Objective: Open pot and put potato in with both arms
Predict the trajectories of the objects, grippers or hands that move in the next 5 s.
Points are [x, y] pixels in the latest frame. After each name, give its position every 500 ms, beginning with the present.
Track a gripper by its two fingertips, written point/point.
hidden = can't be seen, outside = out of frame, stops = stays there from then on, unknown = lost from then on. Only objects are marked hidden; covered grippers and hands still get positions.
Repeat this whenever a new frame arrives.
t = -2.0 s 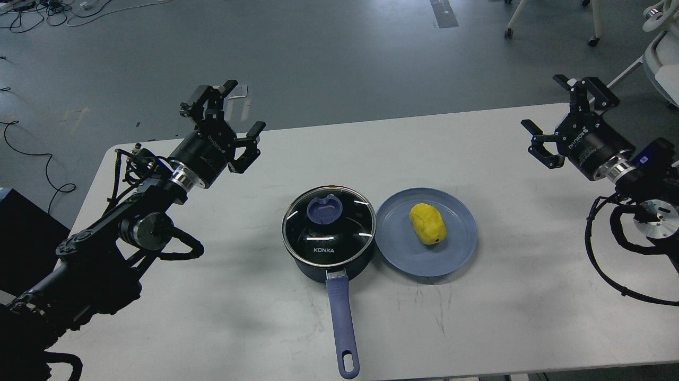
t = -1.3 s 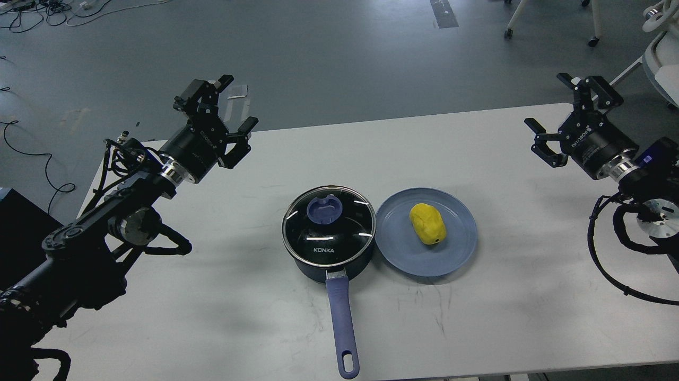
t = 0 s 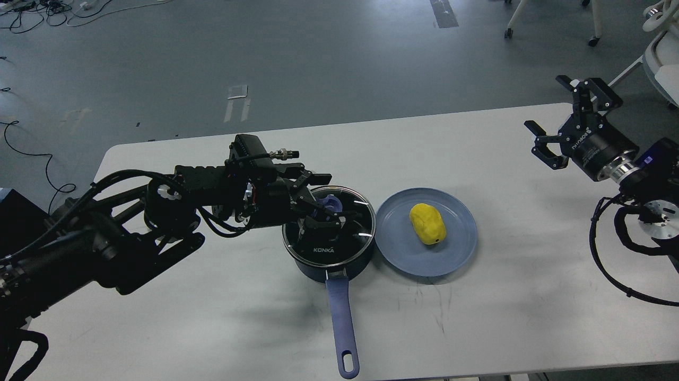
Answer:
glass pot lid with blue knob: [329, 225] [329, 225] [329, 225] [295, 218] [214, 209] [193, 239] [196, 251] stops
robot's left gripper: [357, 221]/[336, 187] [352, 232]/[331, 198] [348, 225]/[337, 209] [331, 199]/[321, 185] [231, 199]/[218, 188] [208, 228]/[194, 220] [213, 244]/[190, 232] [208, 251]/[177, 235] [211, 135]/[192, 149] [196, 84]/[214, 123] [203, 96]/[222, 134]
robot's right gripper: [557, 78]/[526, 119] [557, 77]/[526, 119] [556, 78]/[525, 119] [557, 77]/[526, 119] [559, 76]/[527, 118] [559, 76]/[528, 118] [562, 75]/[530, 117] [565, 74]/[533, 116] [567, 73]/[536, 115] [574, 73]/[543, 116] [506, 28]/[504, 72]

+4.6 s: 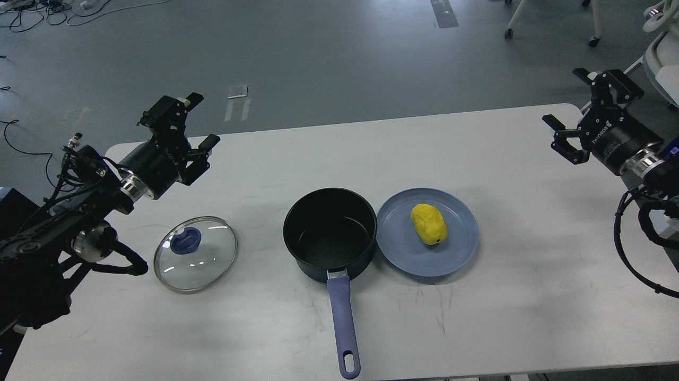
yellow potato: [428, 223] [428, 223] [428, 223] [428, 223] [428, 223] [428, 223] [427, 225] [414, 211] [385, 177] [362, 191] [343, 202]
robot's left gripper: [199, 95]/[217, 133] [204, 94]/[224, 132] [208, 94]/[228, 132] [205, 88]/[226, 127] [208, 85]/[230, 124] [208, 85]/[230, 124] [207, 83]/[229, 122] [206, 83]/[228, 122] [206, 81]/[229, 121] stops
robot's right gripper: [574, 71]/[544, 114] [466, 51]/[479, 83] [434, 187]/[462, 172] [422, 213]/[449, 192] [417, 221]/[446, 203] [412, 233]/[440, 214] [414, 236]/[441, 219] [420, 233]/[426, 229] [373, 179]/[379, 175] [327, 213]/[333, 208] [342, 209]/[348, 205]

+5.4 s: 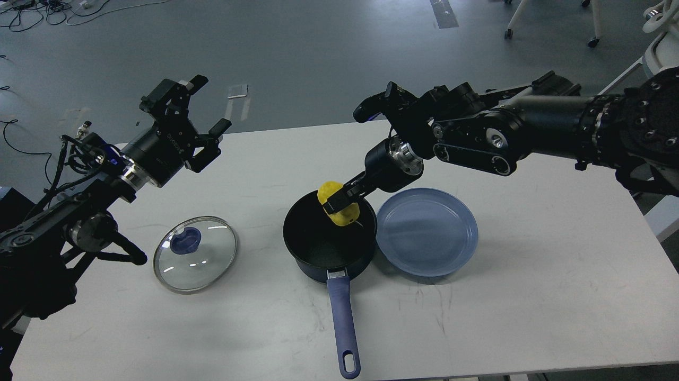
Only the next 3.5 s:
yellow potato: [338, 203] [344, 207] [339, 206] [328, 222] [347, 230] [343, 237] stops
robot's left gripper: [203, 77]/[227, 117] [204, 77]/[228, 117] [203, 78]/[227, 118] [204, 78]/[228, 118] [204, 78]/[228, 118] [206, 80]/[230, 120] [198, 63]/[223, 104] [223, 78]/[247, 118]
robot's right gripper: [334, 209]/[341, 205] [341, 212]/[348, 208] [332, 212]/[343, 208] [318, 211]/[350, 201] [301, 196]/[334, 189] [331, 127]/[361, 136] [450, 56]/[446, 98] [509, 85]/[487, 126]

